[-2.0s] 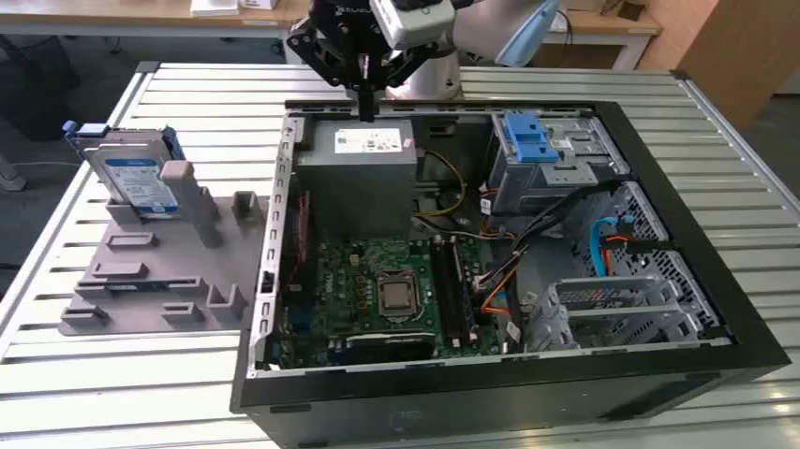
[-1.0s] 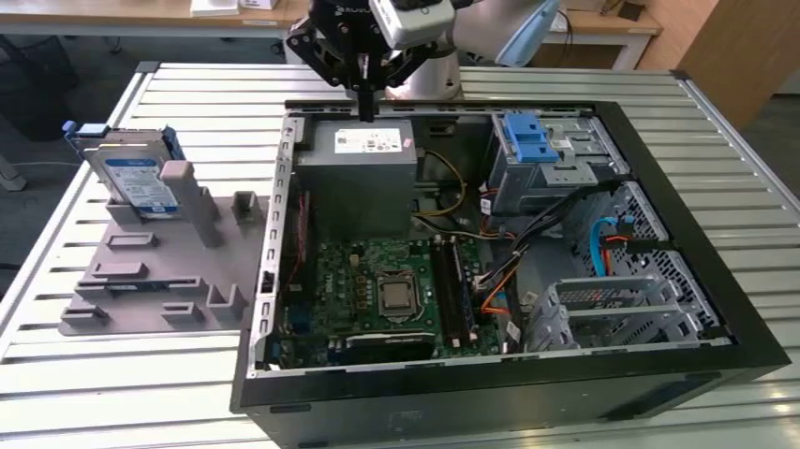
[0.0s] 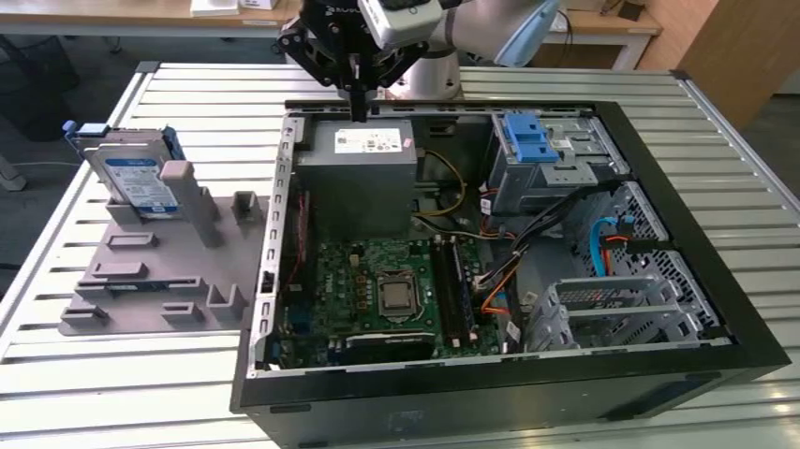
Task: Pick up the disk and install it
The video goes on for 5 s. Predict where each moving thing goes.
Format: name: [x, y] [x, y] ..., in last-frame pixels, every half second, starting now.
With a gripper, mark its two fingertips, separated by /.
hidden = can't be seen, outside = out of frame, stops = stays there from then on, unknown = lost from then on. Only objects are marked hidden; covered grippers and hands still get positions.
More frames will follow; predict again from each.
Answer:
gripper: [363, 118]/[362, 118] [359, 118]/[358, 118] [356, 118]/[355, 118] [352, 119]/[352, 118] [350, 119]/[349, 119] [347, 119]/[346, 119] [344, 119]/[343, 119] [344, 119]/[343, 119] [339, 117]/[339, 117] [332, 116]/[331, 116] [326, 114]/[325, 114]

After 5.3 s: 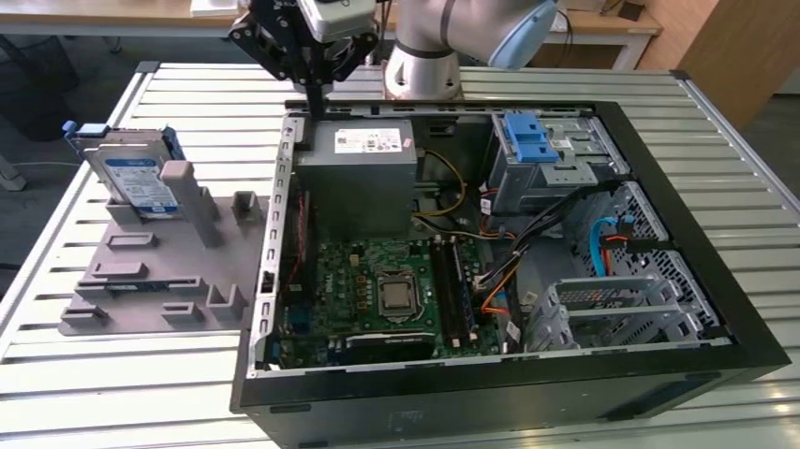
gripper: [323, 113]/[323, 113] [318, 110]/[317, 110] [309, 107]/[309, 107] [305, 107]/[304, 107] [304, 107]/[304, 107] [301, 107]/[301, 107] [297, 107]/[297, 107] [295, 107]/[294, 107] [291, 108]/[291, 108] stops

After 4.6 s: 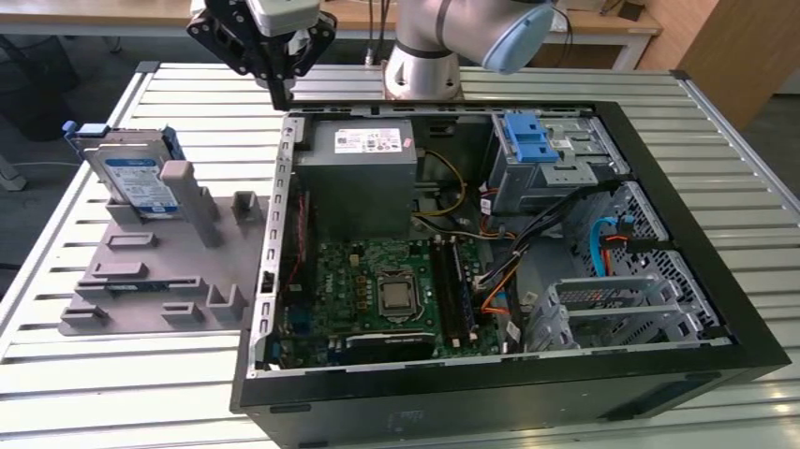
gripper: [288, 108]/[287, 108] [285, 108]/[285, 108] [282, 108]/[282, 108] [279, 108]/[279, 108] [275, 108]/[274, 108] [271, 108]/[271, 108] [267, 108]/[267, 108] [263, 108]/[263, 108] [260, 108]/[259, 108] stops

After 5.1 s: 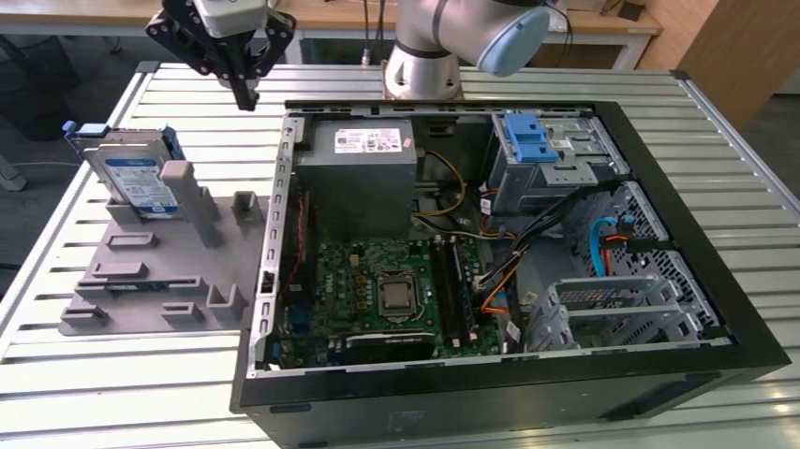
gripper: [253, 108]/[252, 108] [250, 108]/[249, 108] [247, 108]/[246, 108] [244, 108]/[243, 108] [241, 108]/[240, 108] [238, 108]/[237, 108] [235, 108]/[234, 108] stops

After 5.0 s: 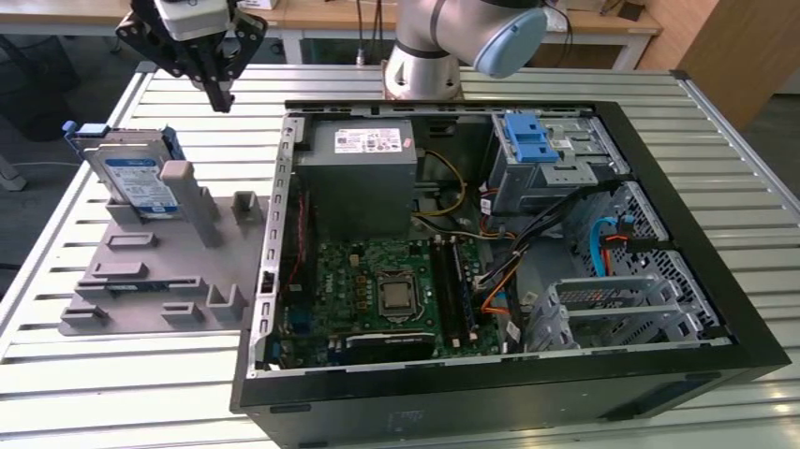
gripper: [228, 109]/[228, 109] [225, 110]/[224, 110] [212, 111]/[212, 111] [199, 111]/[199, 111] [187, 111]/[187, 111] [173, 112]/[173, 112] [163, 112]/[162, 112] [151, 113]/[150, 113] [136, 112]/[135, 112] [123, 113]/[122, 113] [108, 112]/[108, 112]

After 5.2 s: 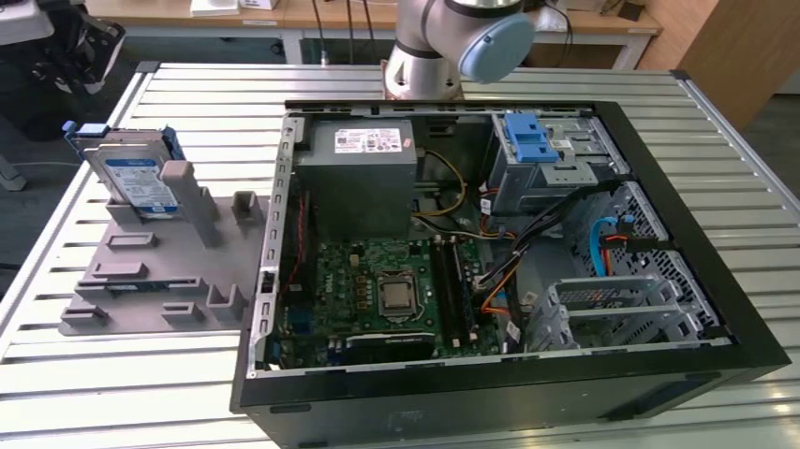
gripper: [103, 112]/[103, 112] [92, 111]/[92, 111] [89, 111]/[88, 111] stops

